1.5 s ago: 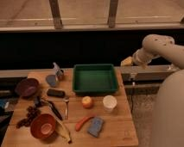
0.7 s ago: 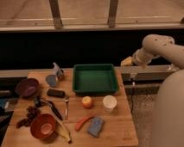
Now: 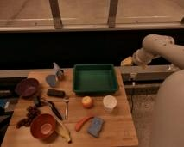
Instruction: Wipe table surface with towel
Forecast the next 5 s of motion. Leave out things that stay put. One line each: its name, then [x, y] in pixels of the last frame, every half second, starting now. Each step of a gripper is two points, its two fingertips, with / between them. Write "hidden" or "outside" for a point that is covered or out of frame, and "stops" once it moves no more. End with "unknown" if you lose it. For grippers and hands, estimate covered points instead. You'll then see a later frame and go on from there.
robot's right gripper: [122, 66]/[140, 68] [122, 66]/[140, 68] [113, 63]/[130, 64] [93, 62]/[108, 60] [88, 63]/[103, 61] [84, 65]/[100, 61] [71, 67]/[86, 60] [61, 66]/[75, 58] [59, 68]/[73, 60] [53, 70]/[66, 60] [52, 70]/[64, 60]

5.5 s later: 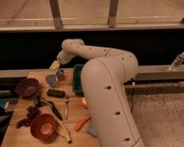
blue-gray towel: [58, 70] [58, 70] [58, 71] [59, 71] [61, 67] [75, 71] [81, 74] [80, 77] [76, 85] [71, 95] [71, 96]
robot's right gripper: [52, 70]/[64, 62] [51, 72]/[62, 65] [51, 73]/[59, 68] [55, 72]/[58, 70] [57, 67]/[60, 66] [69, 70]/[72, 68] [77, 75]/[80, 73] [76, 75]/[79, 73] [70, 86]/[73, 84] [65, 95]/[68, 93] [65, 96]/[68, 93]

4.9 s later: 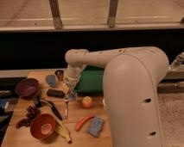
blue-gray towel: [71, 95] [70, 102] [75, 104] [76, 105] [74, 107] [73, 109] [79, 108] [79, 106] [73, 106] [74, 110] [81, 110]
red-yellow apple: [87, 102] [87, 102] [87, 102] [87, 102] [87, 102] [87, 102] [90, 101] hidden hidden [91, 100] [91, 100]
robot's right gripper: [65, 95]/[69, 93] [63, 102]/[66, 100] [68, 107]/[71, 105] [72, 102]/[75, 101] [64, 101]/[67, 99] [63, 108]/[66, 106] [75, 110]/[79, 108] [78, 105]/[82, 103] [66, 107]/[69, 105] [66, 111]/[69, 109] [77, 111]/[81, 109]

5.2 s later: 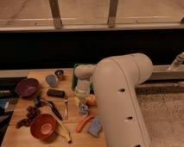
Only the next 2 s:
blue-gray towel: [83, 109] [75, 104] [75, 105] [82, 109] [80, 105]
robot's right gripper: [78, 109]/[81, 107] [69, 102]/[72, 100] [65, 105]/[68, 103] [75, 109]/[79, 108] [75, 104]/[79, 103]

